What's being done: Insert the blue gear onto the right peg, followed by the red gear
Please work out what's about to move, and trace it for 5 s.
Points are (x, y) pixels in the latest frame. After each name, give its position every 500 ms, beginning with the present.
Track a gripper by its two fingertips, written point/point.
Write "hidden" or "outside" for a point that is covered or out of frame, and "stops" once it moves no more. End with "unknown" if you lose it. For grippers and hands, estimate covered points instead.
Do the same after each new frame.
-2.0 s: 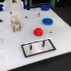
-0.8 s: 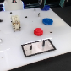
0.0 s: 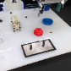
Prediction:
blue gear: (48, 22) (48, 22) (48, 22) (48, 21) (50, 21) (52, 20) (54, 17) (54, 17) (50, 20) (49, 29) (49, 37)
gripper: (39, 13)/(57, 12) (40, 20)/(56, 19) (39, 27)/(54, 26) (40, 27)/(54, 26) (43, 27)/(52, 26) (45, 24)/(55, 23) (46, 21)/(58, 20) (45, 20)/(58, 19) (39, 22)/(54, 21) (35, 31)/(52, 30) (36, 43)/(53, 41)

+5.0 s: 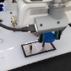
blue gear: (49, 37) (48, 41) (48, 40) (48, 41) (46, 41) (45, 41) (46, 41) (45, 43) (44, 46) (44, 46) (44, 46)
gripper: (36, 43)/(53, 41) (35, 47)/(51, 45) (35, 46)/(51, 44) (34, 48)/(51, 46) (31, 47)/(49, 46) (31, 48)/(49, 46) (33, 47)/(50, 45) (31, 49)/(48, 47) (31, 55)/(47, 53) (30, 51)/(53, 48) (31, 38)/(55, 35)

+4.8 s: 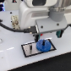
red gear: (38, 32) (38, 32) (38, 32) (38, 32) (39, 32) (39, 32) (40, 31) (41, 32) (43, 34) (43, 37) (44, 40)
gripper: (31, 43)/(55, 40) (30, 32)/(52, 30) (26, 32)/(47, 30) (24, 34)/(43, 32) (24, 36)/(41, 34) (29, 34)/(38, 34) (29, 33)/(39, 32) (29, 34)/(40, 33) (30, 36)/(42, 35) (31, 40)/(42, 39) (32, 44)/(44, 43)

